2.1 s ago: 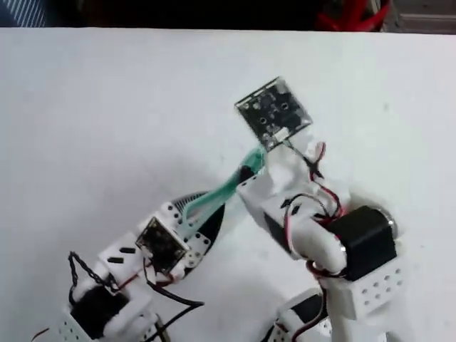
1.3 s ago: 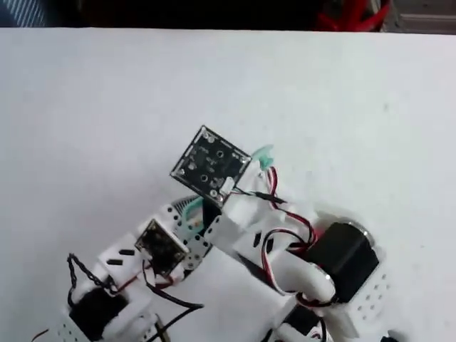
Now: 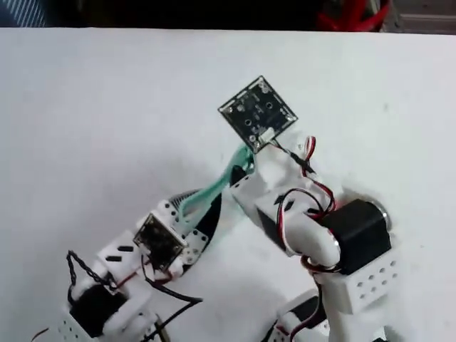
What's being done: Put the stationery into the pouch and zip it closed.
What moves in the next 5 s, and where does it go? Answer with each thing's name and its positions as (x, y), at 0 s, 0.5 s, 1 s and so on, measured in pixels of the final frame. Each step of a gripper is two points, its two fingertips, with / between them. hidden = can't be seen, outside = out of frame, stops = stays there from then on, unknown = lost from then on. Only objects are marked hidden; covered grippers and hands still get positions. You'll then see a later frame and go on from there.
right gripper: (236, 165)/(243, 161) (218, 176)/(224, 171) (207, 200)/(214, 193) (196, 224)/(203, 214) (199, 244)/(231, 175) (202, 246)/(238, 162) (195, 240)/(209, 190) (178, 211)/(185, 204) (178, 213)/(185, 204) (176, 224)/(186, 208) (185, 230)/(229, 146)

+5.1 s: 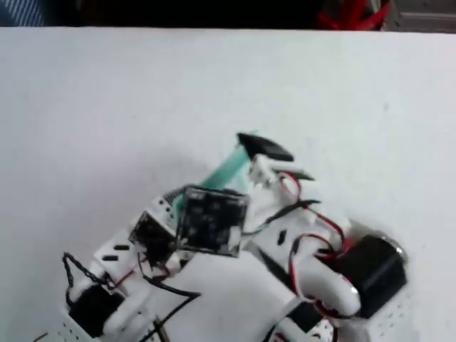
clear zipper pouch with teal trim: (216, 190) (222, 187) (227, 184) (228, 171) (227, 152) (227, 145) stops
left gripper: (207, 186)/(214, 192) (190, 183)/(204, 195) (174, 179)/(194, 198) (157, 171)/(181, 186) (138, 160)/(166, 164) (130, 155)/(159, 156) (128, 153)/(157, 156) (126, 150)/(156, 157) (115, 166)/(138, 171) (104, 183)/(119, 186) (93, 199)/(100, 200)
right gripper: (187, 232)/(237, 133) (191, 221)/(239, 137) (196, 211)/(241, 141) (213, 184)/(247, 141) (240, 146)/(254, 137) (261, 133)/(267, 138) (277, 137)/(283, 142) (293, 140)/(299, 145) (292, 163)/(298, 166) (292, 186)/(298, 186) (291, 209)/(298, 207)

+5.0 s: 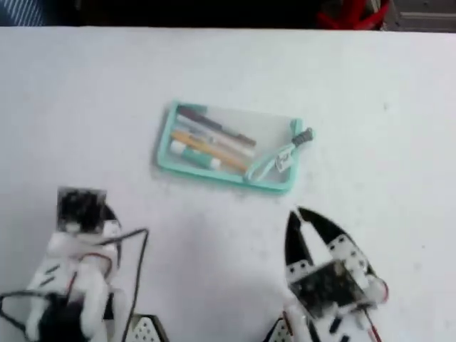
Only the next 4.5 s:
left gripper: (93, 199)/(100, 200) (110, 203)/(118, 204) (116, 218)/(123, 219) (116, 222)/(123, 224) stops
right gripper: (291, 209)/(298, 207) (275, 195)/(282, 190) (275, 215)/(280, 207) (277, 231)/(283, 224) (279, 242)/(285, 237) stops

